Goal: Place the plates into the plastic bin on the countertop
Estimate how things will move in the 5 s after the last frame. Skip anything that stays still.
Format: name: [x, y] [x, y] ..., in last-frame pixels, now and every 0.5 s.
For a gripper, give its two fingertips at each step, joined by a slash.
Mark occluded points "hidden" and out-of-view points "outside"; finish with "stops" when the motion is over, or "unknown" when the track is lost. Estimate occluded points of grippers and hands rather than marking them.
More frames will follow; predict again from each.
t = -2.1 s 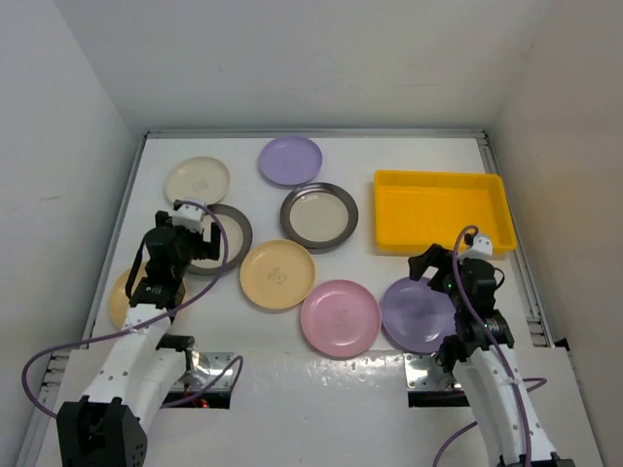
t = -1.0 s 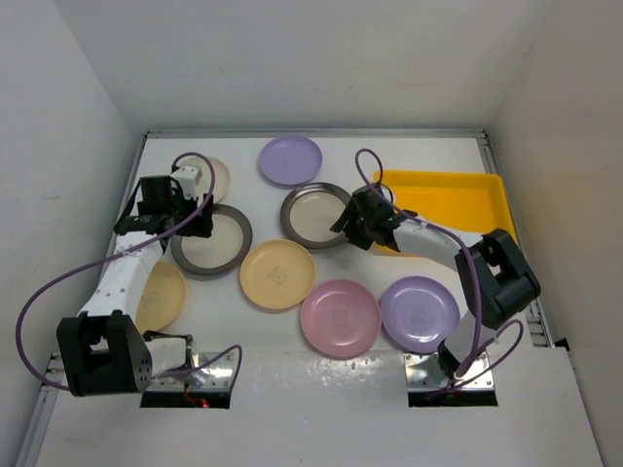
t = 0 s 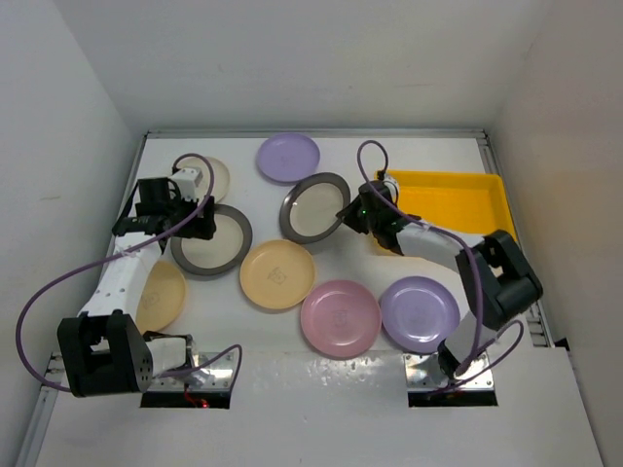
dark-rimmed metal plate: [314, 207] [421, 202] [437, 214] stops
dark-rimmed metal plate: [211, 239] [211, 239] [211, 239] [211, 239] [214, 240] [234, 233] [250, 210] [281, 211] [325, 194] [449, 192] [442, 207]
pink plate: [341, 318] [341, 318] [341, 318] [341, 318] [342, 321] [349, 341] stops
light orange plate: [277, 274] [277, 274] [277, 274] [277, 274] [280, 276] [296, 284] stops
robot's left gripper: [186, 222]/[215, 227] [187, 204]/[215, 209] [170, 213]/[197, 214] [167, 237]/[193, 235] [184, 237]/[193, 238] [205, 230]/[205, 230] [244, 187]/[244, 187] [259, 184]/[259, 184] [234, 156]/[257, 174] [203, 167]/[231, 179] [203, 168]/[230, 180]
robot's right gripper: [340, 213]/[341, 214] [450, 204]/[451, 205] [456, 226]/[457, 227] [456, 201]/[479, 223] [458, 199]/[486, 217] [407, 195]/[418, 196] [322, 203]/[341, 196] [294, 207]/[297, 205] [360, 196]/[361, 196] [463, 221]/[464, 223] [454, 209]/[473, 231]

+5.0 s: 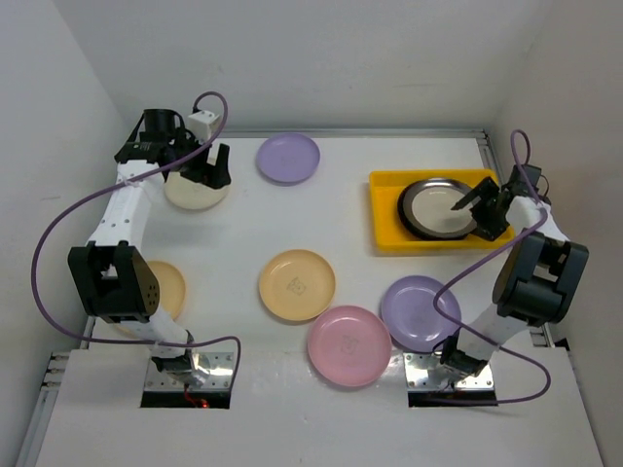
purple plate: [421, 313] [421, 313] [421, 313] [422, 306] [397, 282] [392, 253] [428, 205] [438, 204] stops
pink plate: [349, 345] [349, 345] [349, 345] [349, 345] [349, 346] [348, 348] [348, 348] [348, 348] [348, 346] [350, 339] [377, 253]
light orange plate: [297, 284] [297, 284] [297, 284] [297, 284] [297, 284] [297, 284] [297, 284] [297, 284] [297, 284] [296, 283] [290, 273]
robot's left gripper: [203, 168]/[230, 180] [204, 168]/[231, 180] [207, 168]/[233, 180] [210, 172]/[236, 185] [210, 173]/[236, 186] [210, 173]/[235, 187] [204, 173]/[230, 186] [197, 175]/[224, 186] [199, 187]/[225, 198] stops
robot's right gripper: [454, 210]/[473, 231] [455, 210]/[483, 226] [440, 282]/[468, 298] [443, 296]/[460, 304] [436, 294]/[436, 294] [412, 258]/[413, 258] [459, 216]/[460, 217] [452, 200]/[481, 218] [375, 297]/[396, 294] [381, 324]/[381, 324] [425, 224]/[425, 224]

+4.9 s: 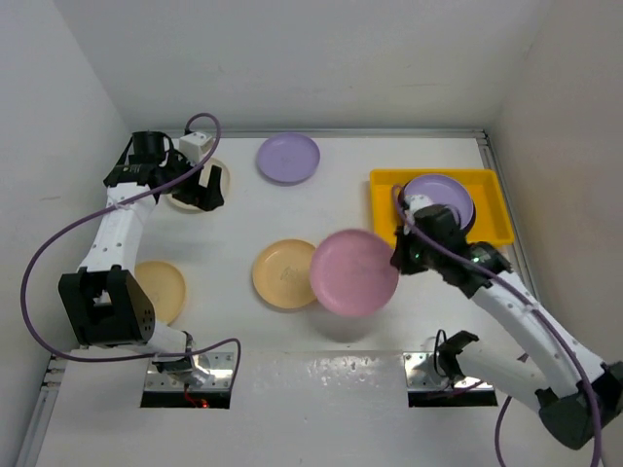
pink plate: [354, 272] [433, 205] [442, 189] [439, 206] [439, 206] [439, 206] [439, 206] [439, 206] [439, 206] hidden hidden
light orange plate: [290, 273] [290, 273] [290, 273] [290, 273] [289, 274] [284, 276] [280, 278] [333, 222] [436, 181] [440, 204] [440, 204]
light orange plate: [147, 296] [147, 296] [147, 296] [147, 296] [147, 296] [147, 296] [147, 296] [147, 296] [147, 296] [148, 295] [169, 283]
robot's left gripper: [196, 189]/[223, 201] [195, 190]/[222, 202] [191, 196]/[217, 206] [190, 196]/[216, 206] [187, 194]/[215, 204] [111, 229]/[146, 233] [96, 281]/[127, 280] [101, 288]/[129, 286] [106, 292]/[133, 290] [112, 295]/[132, 293] [135, 289]/[135, 289]
robot's right gripper: [394, 260]/[394, 260] [462, 219]/[463, 220] [474, 201]/[475, 201] [449, 198]/[476, 212] [326, 234]/[351, 228] [311, 264]/[319, 261] [311, 260]/[319, 257] [334, 241]/[335, 241] [472, 208]/[472, 208] [460, 209]/[478, 227] [430, 189]/[457, 196]

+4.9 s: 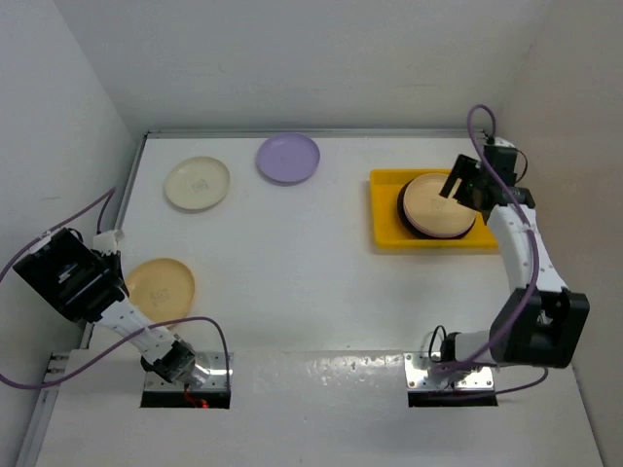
light orange plate: [157, 293] [242, 225] [265, 230] [379, 193] [442, 193] [442, 200] stops
purple plate: [288, 158] [288, 158] [288, 158] [288, 158] [288, 158] [288, 158] [288, 158] [286, 157] [287, 162] [404, 156] [443, 189]
robot's left gripper: [130, 294]/[130, 294] [217, 206]/[217, 206] [244, 209]/[244, 209] [208, 188]/[232, 201] [188, 193]/[213, 202] [181, 196]/[206, 203] [171, 211]/[197, 215] [162, 215]/[187, 216] [161, 217]/[185, 217] [144, 213]/[172, 216] [146, 211]/[174, 215]
robot's right gripper: [444, 191]/[471, 201] [307, 221]/[331, 212] [295, 213]/[297, 212] [400, 186]/[401, 187] [463, 208]/[470, 216] [432, 187]/[457, 197] [313, 153]/[329, 163] [312, 162]/[317, 168] [315, 167]/[316, 167] [427, 143]/[428, 144] [483, 210]/[483, 210]

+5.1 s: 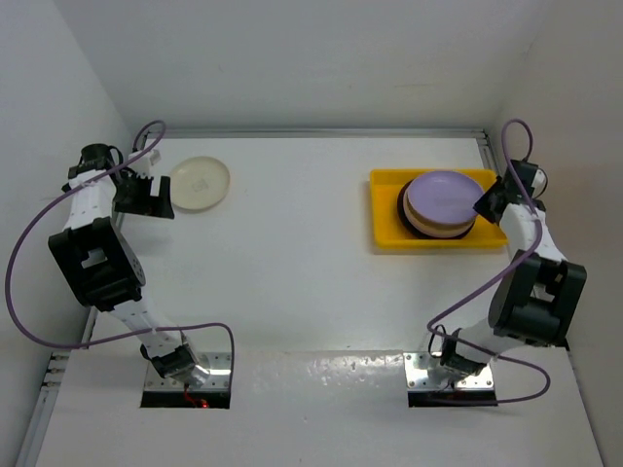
cream plate: [197, 183] [197, 183] [197, 183] [204, 184] [265, 207] [281, 216] [307, 205] [405, 200] [445, 198] stops
robot's left gripper: [146, 212]/[174, 216] [142, 210]/[170, 207] [164, 204]/[182, 199] [176, 192]/[180, 191] [246, 184]/[246, 184] [261, 191]/[261, 191] [247, 185]/[264, 198] [211, 182]/[233, 191] [208, 188]/[230, 196] [204, 194]/[227, 201] [205, 227]/[227, 235]
robot's right gripper: [479, 209]/[481, 211] [455, 196]/[480, 208] [449, 188]/[477, 198] [444, 190]/[471, 198] [345, 205]/[368, 197] [312, 206]/[325, 203] [340, 201]/[341, 201] [474, 204]/[475, 205] [468, 205]/[489, 221] [470, 221]/[497, 247] [440, 280]/[461, 310]

